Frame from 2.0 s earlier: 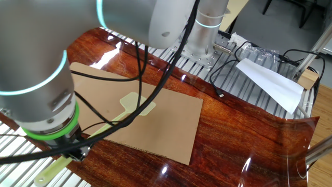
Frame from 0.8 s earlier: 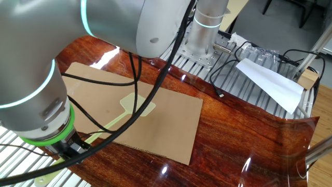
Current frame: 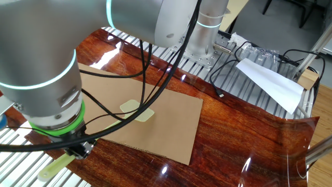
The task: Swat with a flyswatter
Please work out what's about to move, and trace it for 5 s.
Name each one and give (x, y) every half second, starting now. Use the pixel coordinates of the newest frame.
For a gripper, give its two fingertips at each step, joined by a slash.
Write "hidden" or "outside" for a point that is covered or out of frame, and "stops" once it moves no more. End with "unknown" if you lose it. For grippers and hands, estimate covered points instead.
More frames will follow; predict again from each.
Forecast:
pale green flyswatter: (100, 134) (98, 138) (101, 136) (100, 136) (100, 134) (102, 131) (105, 129) (105, 130) (105, 133) (106, 136) (108, 138)
gripper: (78, 154)/(72, 151) (76, 157)/(70, 153) (78, 155)/(73, 151) (78, 156)/(72, 152) (78, 152)/(72, 149) (81, 149)/(75, 146) (84, 146)/(79, 143) (82, 150)/(76, 146) (83, 152)/(78, 149) (83, 159)/(77, 156) (82, 162)/(77, 159)

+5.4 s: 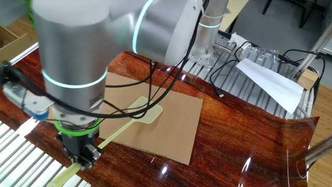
gripper: (83, 166)/(78, 162) (81, 170)/(77, 167) (83, 170)/(79, 167) (84, 171)/(79, 168) (83, 174)/(79, 171) (84, 174)/(80, 170) (84, 175)/(79, 171) (84, 175)/(80, 171) (84, 174)/(80, 171) (83, 168)/(78, 164) (78, 161)/(73, 157)

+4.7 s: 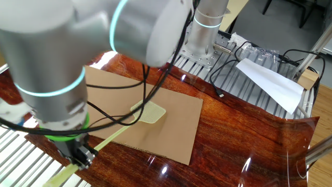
pale green flyswatter: (108, 140) (103, 138) (99, 137) (98, 137) (97, 135) (95, 132) (93, 129) (94, 125) (91, 123) (89, 123) (88, 123)
gripper: (82, 166)/(77, 162) (77, 160)/(72, 156) (75, 154)/(69, 151) (74, 154)/(68, 150) (74, 149)/(68, 146) (75, 145)/(70, 142) (73, 143)/(67, 140) (78, 138)/(72, 135) (75, 138)/(68, 135) (70, 139)/(64, 136) (68, 140)/(62, 137)

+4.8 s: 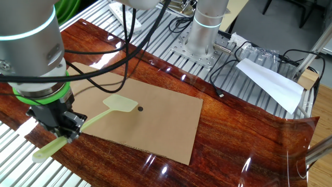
pale green flyswatter: (89, 123) (88, 124) (87, 124) (94, 129) (103, 134) stops
gripper: (70, 139)/(63, 136) (69, 140)/(62, 137) (67, 141)/(61, 138) (68, 142)/(62, 139) (73, 148)/(60, 141) (73, 149)/(61, 142) (71, 148)/(65, 145) (72, 147)/(69, 145) stops

